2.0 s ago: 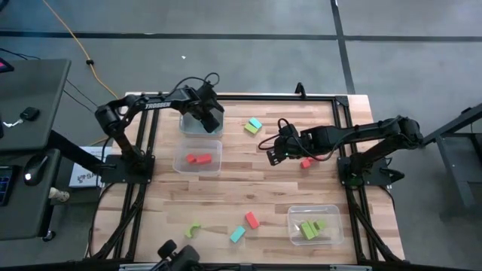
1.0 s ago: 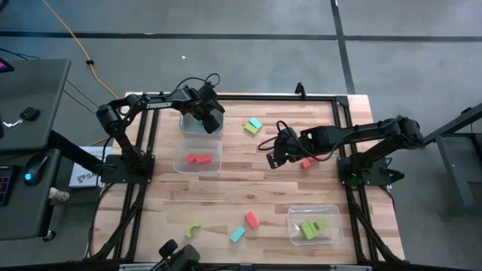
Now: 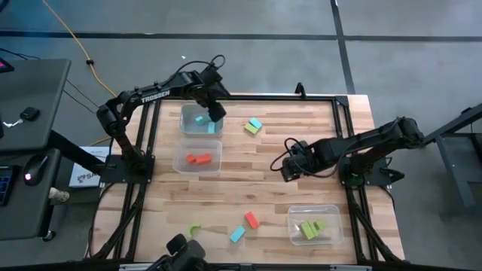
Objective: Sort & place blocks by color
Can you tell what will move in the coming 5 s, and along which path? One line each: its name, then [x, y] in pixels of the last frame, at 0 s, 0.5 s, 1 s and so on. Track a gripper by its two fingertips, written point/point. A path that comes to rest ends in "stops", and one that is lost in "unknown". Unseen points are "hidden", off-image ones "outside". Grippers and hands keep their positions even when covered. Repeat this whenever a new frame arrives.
red cube: hidden hidden hidden hidden hidden hidden hidden [271, 143] [265, 140] [263, 141] [261, 142]
robot's left gripper: [216, 105]/[220, 111] [223, 108]/[226, 114] [225, 109]/[228, 115] [225, 109]/[228, 115] [225, 109]/[228, 115] [226, 108]/[229, 114] [227, 110]/[230, 116] [234, 122]/[236, 127] [252, 135]/[251, 140] [257, 139]/[255, 145] [257, 139]/[255, 144]
robot's right gripper: [292, 172]/[303, 168] [300, 174]/[311, 172] [303, 170]/[314, 167] [302, 167]/[312, 164] [301, 167]/[311, 164] [303, 168]/[308, 167] [290, 165]/[294, 163] [269, 146]/[273, 143] [265, 145]/[268, 142] [262, 150]/[263, 146] [260, 148]/[261, 144]

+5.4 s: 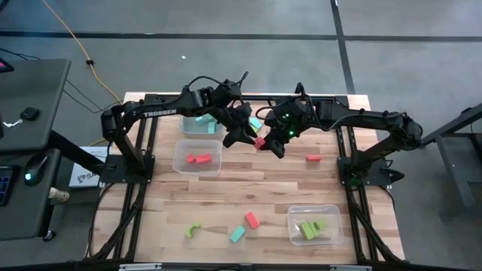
red cube: [259, 143] [260, 142] [259, 142] [258, 140] [257, 139] [237, 139] hidden hidden hidden hidden hidden
robot's left gripper: [257, 139]/[255, 145] [257, 138]/[255, 146] [258, 137]/[255, 146] [259, 139]/[258, 144] [257, 141]/[257, 143] [240, 140]/[240, 142] [211, 139]/[212, 141] [198, 149]/[198, 152] [196, 149]/[197, 152] [198, 147]/[199, 151] [198, 146]/[200, 152]
robot's right gripper: [260, 147]/[261, 143] [261, 147]/[262, 143] [259, 147]/[260, 143] [258, 146]/[259, 142] [258, 146]/[260, 139] [258, 144]/[262, 136] [259, 143]/[264, 136] stops

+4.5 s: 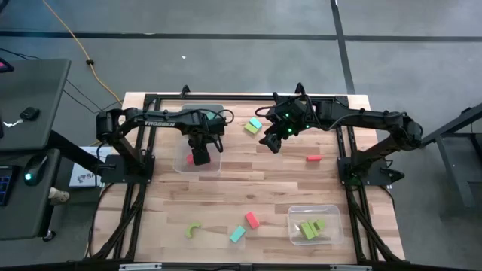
robot's left gripper: [198, 147]/[199, 151] [198, 146]/[200, 152] [198, 145]/[200, 152] [206, 130]/[208, 137] [207, 109]/[210, 117] [200, 89]/[204, 97] [196, 81]/[201, 88] stops
robot's right gripper: [259, 142]/[264, 134] [259, 140]/[264, 133] [260, 134]/[266, 127] [261, 122]/[269, 117] [257, 96]/[265, 91] [256, 73]/[265, 66] [261, 57]/[270, 48] [251, 89]/[258, 82] [251, 107]/[259, 101] [252, 118]/[259, 111] [253, 122]/[259, 116]

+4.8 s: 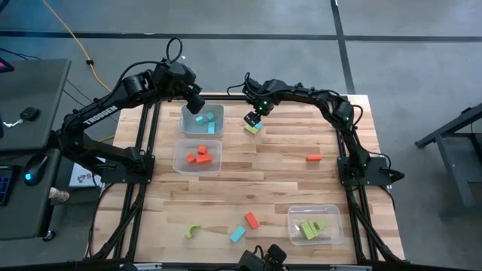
teal rectangular block: [255, 123] [255, 123] [256, 123] [257, 124] hidden hidden hidden [240, 99] stops
robot's left gripper: [195, 82]/[201, 88] [195, 82]/[201, 88] [196, 82]/[201, 89] [196, 82]/[201, 89] [196, 82]/[201, 89] [196, 83]/[202, 90] [201, 90]/[207, 94] [217, 93]/[223, 94] [226, 97]/[231, 98] [231, 98]/[236, 98] [234, 98]/[239, 99]
robot's right gripper: [254, 121]/[260, 115] [252, 124]/[258, 118] [252, 125]/[258, 118] [252, 127]/[258, 121] [255, 126]/[258, 123] [252, 124]/[255, 121] [246, 109]/[247, 105] [239, 104]/[240, 99] stops

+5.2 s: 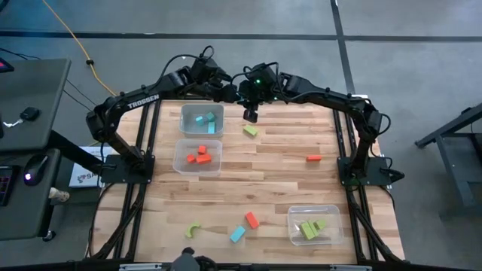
teal rectangular block: [238, 99] [238, 99] [235, 99] [231, 99] hidden hidden hidden hidden [194, 116] stops
robot's left gripper: [235, 98]/[240, 98] [239, 96]/[239, 96] [238, 96]/[238, 96] [219, 102]/[219, 102] [195, 112]/[196, 112] [190, 112]/[191, 112] [193, 115]/[193, 115] [194, 114]/[195, 115] [192, 113]/[196, 116] [196, 99]/[200, 103] [196, 99]/[199, 103]
robot's right gripper: [238, 103]/[239, 98] [238, 102]/[239, 97] [239, 101]/[241, 93] [242, 95]/[247, 85] [245, 91]/[250, 80] [245, 91]/[250, 80] [245, 91]/[250, 80] [245, 91]/[250, 80] [255, 87]/[262, 77] [271, 91]/[279, 83] [267, 99]/[276, 93]

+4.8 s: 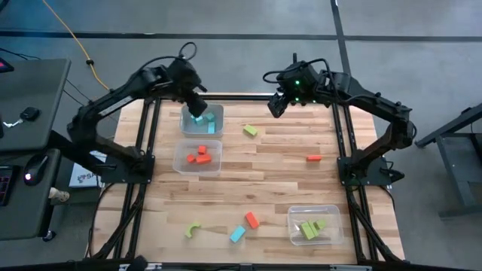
robot's left gripper: [197, 96]/[200, 100] [191, 103]/[194, 108] stops
robot's right gripper: [268, 98]/[277, 90] [261, 98]/[271, 91] [248, 104]/[258, 97] [245, 120]/[254, 113] [245, 130]/[253, 123] [247, 134]/[255, 127] [251, 135]/[256, 130] [253, 134]/[256, 132] [244, 117]/[247, 114] [251, 106]/[255, 102] [266, 103]/[269, 99]

